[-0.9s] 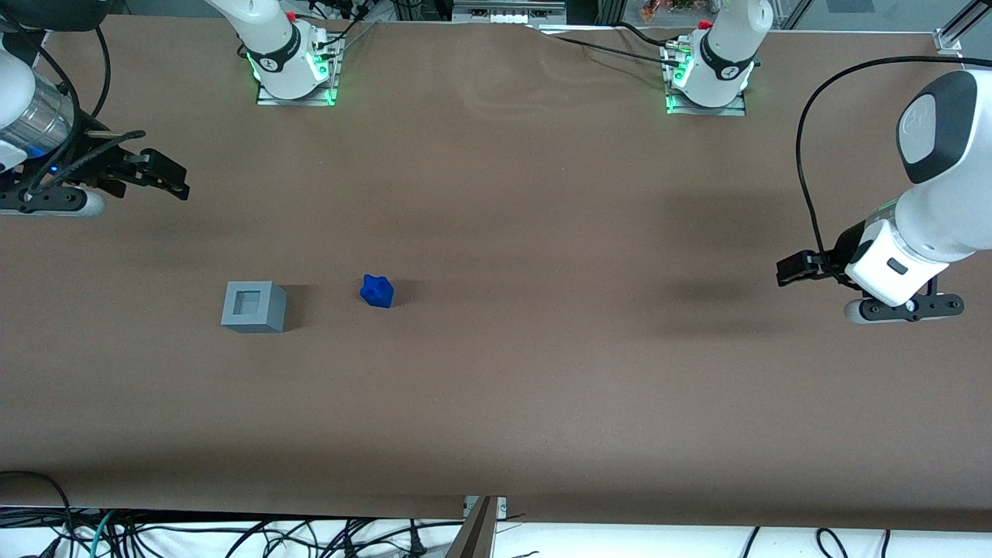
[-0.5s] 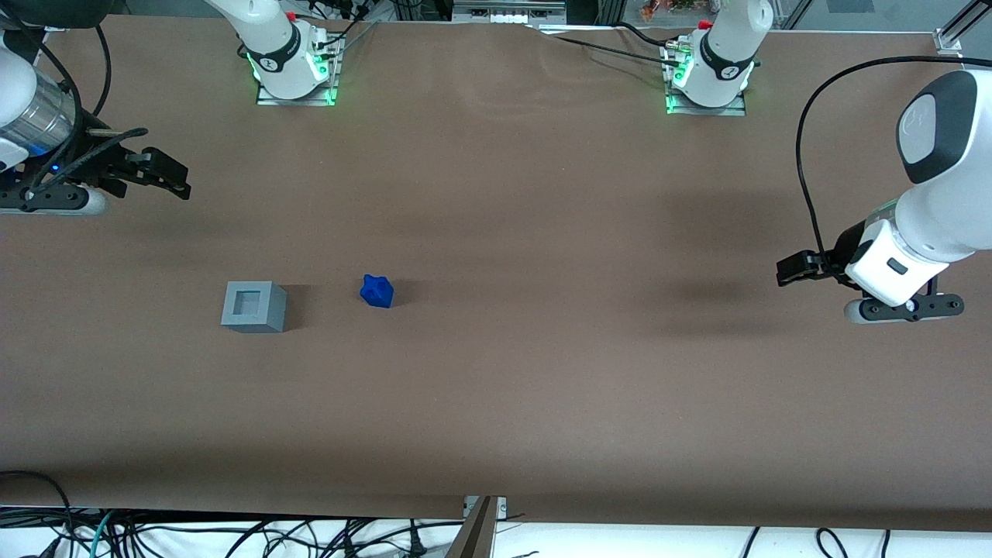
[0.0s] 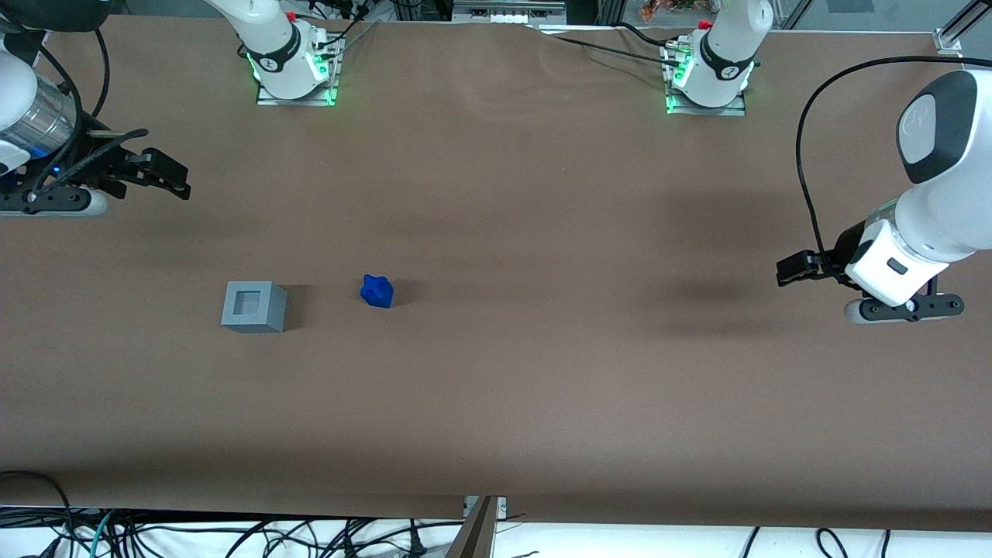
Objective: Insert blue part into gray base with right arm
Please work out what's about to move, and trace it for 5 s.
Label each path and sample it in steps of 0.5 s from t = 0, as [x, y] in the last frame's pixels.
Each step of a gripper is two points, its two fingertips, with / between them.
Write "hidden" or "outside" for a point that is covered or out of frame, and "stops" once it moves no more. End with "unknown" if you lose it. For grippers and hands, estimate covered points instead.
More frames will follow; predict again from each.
blue part: [377, 290] [377, 290] [377, 290] [377, 290] [377, 290] [377, 290] [377, 290] [377, 290] [377, 290] [363, 290] [286, 291]
gripper: [127, 194]/[185, 194] [128, 195]/[186, 194] [128, 195]/[186, 194] [126, 195]/[183, 194] [175, 222]/[227, 221] [311, 265]/[355, 269] [353, 295]/[391, 300] [366, 292]/[400, 296] [363, 292]/[392, 295] [363, 291]/[384, 293] [274, 291]/[299, 291]

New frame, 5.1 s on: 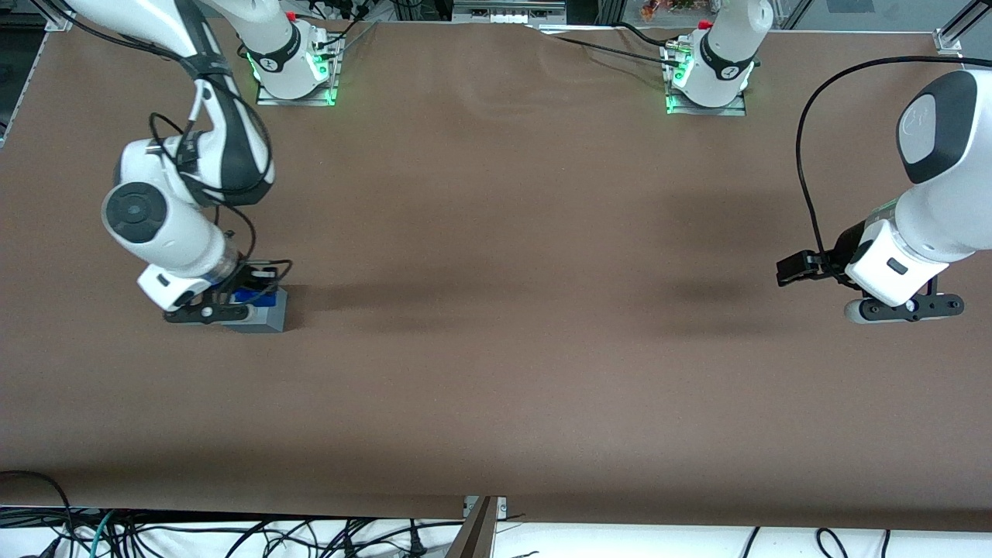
blue part: [257, 291] [227, 291] [232, 293] [237, 298] stops
gripper: [247, 294]/[272, 293] [212, 295]/[237, 293] [217, 297]/[241, 294] [223, 303]/[247, 301] [224, 303]/[247, 301] [225, 303]/[248, 301] [233, 303]/[256, 302] [233, 303]/[256, 302] [218, 303]/[261, 301] [159, 240]/[210, 236] [121, 200]/[177, 196]

